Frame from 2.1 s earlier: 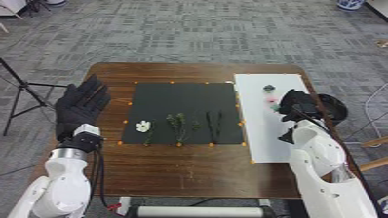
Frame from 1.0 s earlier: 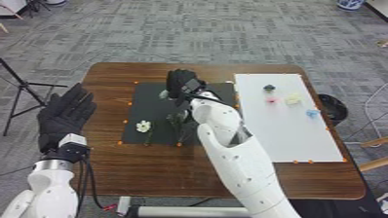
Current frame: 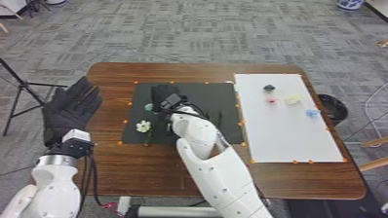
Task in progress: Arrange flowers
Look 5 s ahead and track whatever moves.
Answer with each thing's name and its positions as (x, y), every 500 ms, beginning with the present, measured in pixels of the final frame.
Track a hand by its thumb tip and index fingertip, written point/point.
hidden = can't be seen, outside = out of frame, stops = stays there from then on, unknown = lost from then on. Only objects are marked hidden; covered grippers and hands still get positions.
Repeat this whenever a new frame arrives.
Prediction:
left hand: (59, 88)/(84, 78) (59, 89)/(84, 78) (58, 89)/(83, 78) (52, 92)/(78, 80) (49, 93)/(74, 82) (53, 93)/(78, 81) (59, 92)/(84, 81) (60, 93)/(85, 82) (57, 95)/(83, 84) (55, 97)/(81, 85) (61, 88)/(86, 78)
right hand: (154, 110)/(153, 104) (146, 113)/(141, 105) (138, 117)/(129, 107) (142, 113)/(137, 102) (151, 115)/(149, 104) (154, 118)/(152, 109) (154, 120)/(152, 112) (152, 119)/(150, 111) (149, 116)/(147, 107) (145, 113)/(143, 104) (199, 86)/(200, 72)

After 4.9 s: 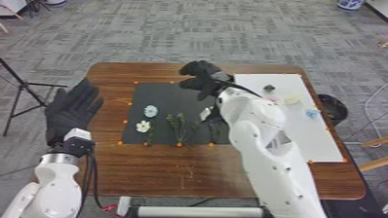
light blue flower: (312, 113) hidden hidden (312, 113) (310, 115) (287, 105) (235, 107) (182, 109) (172, 108) (176, 111) (177, 115)
left hand: (61, 89)/(86, 79) (62, 85)/(88, 75) (70, 82)/(91, 71) (70, 84)/(90, 73) (71, 86)/(93, 76) (62, 88)/(85, 78) (66, 89)/(90, 79) (71, 89)/(94, 79) stops
right hand: (180, 85)/(180, 72) (277, 90)/(281, 72) (307, 111)/(312, 96) (312, 124)/(313, 111) (309, 123)/(311, 113) (288, 110)/(291, 102) (237, 111)/(238, 103) (186, 111)/(185, 105) (177, 113)/(175, 105) (180, 116)/(178, 107) (181, 118)/(180, 108)

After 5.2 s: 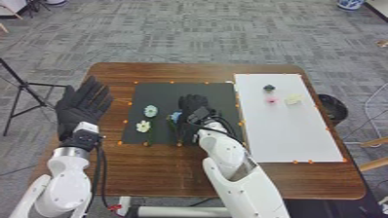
pink flower: (272, 101) (272, 101) (272, 101) (272, 101) (272, 101) (272, 107) (237, 95) (215, 104) (193, 114) (192, 126) (194, 134)
left hand: (69, 87)/(92, 77) (69, 87)/(92, 77) (81, 71)/(105, 62) (82, 70)/(107, 61) (85, 70)/(108, 61) (85, 72)/(107, 62) (73, 76)/(95, 67) (76, 78)/(98, 69) (78, 81)/(100, 72) stops
right hand: (181, 119)/(180, 108) (184, 112)/(185, 99) (256, 90)/(262, 74) (276, 99)/(278, 87) (272, 105)/(273, 94) (271, 110)/(273, 102) (237, 96)/(239, 90) (215, 106)/(217, 99) (193, 116)/(194, 108) (187, 118)/(190, 108) (186, 113)/(190, 104)

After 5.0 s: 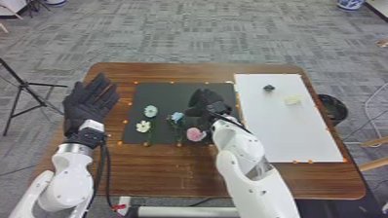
pink flower: (194, 134) (194, 134) (194, 135) (194, 133) (192, 129) (188, 125) (188, 125) stops
right hand: (186, 113)/(190, 104) (197, 129)/(202, 114) (195, 135)/(197, 121) (195, 132)/(196, 121) (193, 128)/(194, 118) (189, 124)/(190, 114) (210, 112)/(211, 102) (237, 99)/(238, 87) (261, 90)/(262, 77) (275, 98)/(273, 86) (289, 105)/(284, 95)

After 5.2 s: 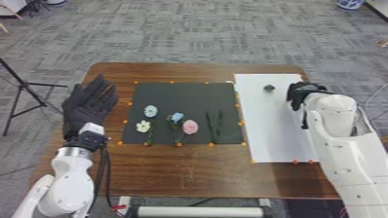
large cream flower: hidden (296, 107) (275, 97) (244, 97) (216, 110) (210, 113) stops
left hand: (78, 85)/(100, 75) (79, 85)/(102, 76) (79, 86)/(101, 77) (79, 86)/(101, 77) (79, 87)/(102, 77) (78, 86)/(102, 76) (77, 86)/(101, 75) (75, 85)/(99, 74) (74, 85)/(97, 73) (77, 82)/(101, 70) (89, 80)/(111, 71)
right hand: (295, 108)/(288, 99) (295, 110)/(291, 102) (274, 99)/(271, 92) (244, 98)/(239, 92) (216, 111)/(210, 105) (211, 113)/(204, 106) (211, 113)/(204, 104) (218, 106)/(212, 94) (248, 90)/(245, 77) (273, 88)/(271, 73) (268, 96)/(265, 84)

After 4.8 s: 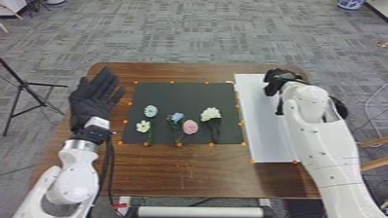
dark blue-green flower: (269, 88) (267, 93) (264, 98) (247, 107) (232, 121) (227, 125) stops
left hand: (84, 78)/(106, 68) (94, 83)/(116, 74) (100, 85)/(120, 77) (98, 85)/(119, 76) (99, 85)/(120, 76) (98, 85)/(119, 76) (97, 85)/(117, 76) (91, 84)/(112, 74) (77, 83)/(99, 72) (64, 80)/(87, 67) (58, 78)/(81, 63)
right hand: (268, 93)/(266, 80) (268, 98)/(265, 88) (265, 103)/(263, 94) (249, 109)/(248, 101) (234, 124)/(233, 116) (229, 122)/(230, 114) (227, 113)/(231, 105) (246, 89)/(250, 75) (269, 74)/(276, 48) (272, 72)/(287, 44) (272, 74)/(289, 45)

